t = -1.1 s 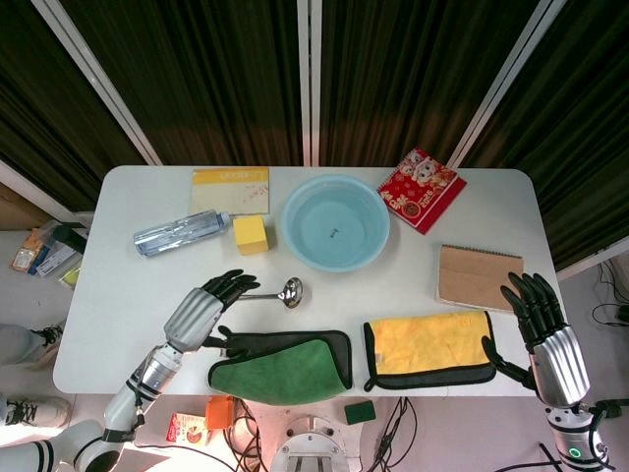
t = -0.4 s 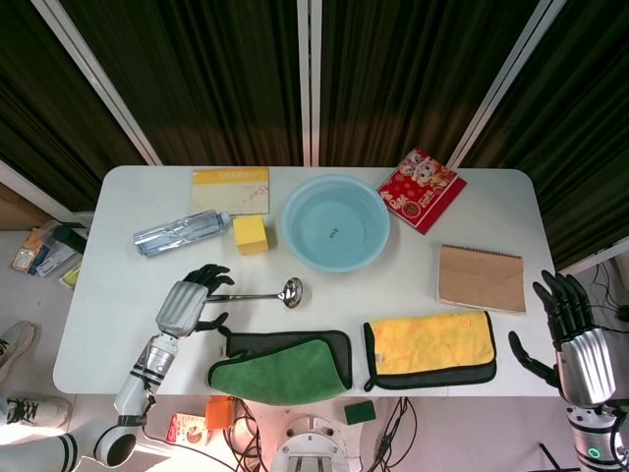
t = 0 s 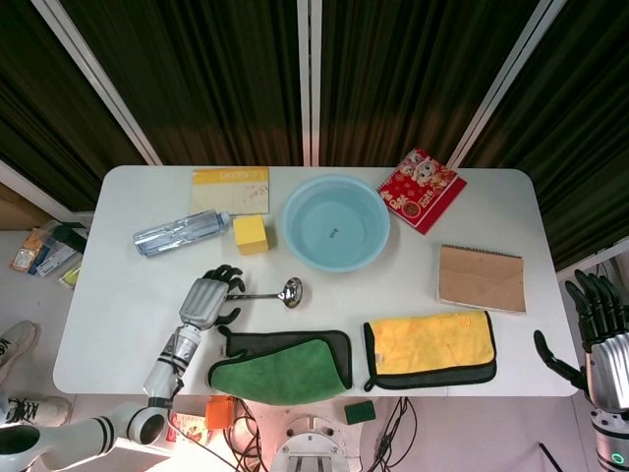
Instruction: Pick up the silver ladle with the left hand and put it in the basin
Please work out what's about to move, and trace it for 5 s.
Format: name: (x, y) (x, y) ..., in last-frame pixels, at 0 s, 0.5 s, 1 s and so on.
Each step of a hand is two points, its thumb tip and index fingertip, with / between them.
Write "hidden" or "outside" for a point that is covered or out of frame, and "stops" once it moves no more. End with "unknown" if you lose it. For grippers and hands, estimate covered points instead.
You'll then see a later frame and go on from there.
silver ladle: (258, 294) (258, 294) (258, 294) (261, 297) (266, 300) (269, 299) (270, 297) (275, 263) (295, 232) (306, 225) (306, 226)
left hand: (239, 309)/(244, 290) (236, 303)/(239, 289) (236, 299)/(237, 293) (238, 298)/(239, 292) (242, 298)/(243, 291) (244, 298)/(245, 291) (244, 298)/(245, 290) (245, 263)/(246, 255) (266, 230)/(268, 222) (282, 221)/(284, 213) (284, 223)/(286, 215)
right hand: (538, 331)/(567, 282) (542, 329)/(573, 280) (544, 328)/(576, 278) (544, 329)/(576, 278) (545, 330)/(576, 278) (543, 330)/(575, 279) (544, 330)/(575, 280) (546, 329)/(579, 279) (552, 328)/(587, 277) (559, 325)/(597, 274) (563, 322)/(602, 271)

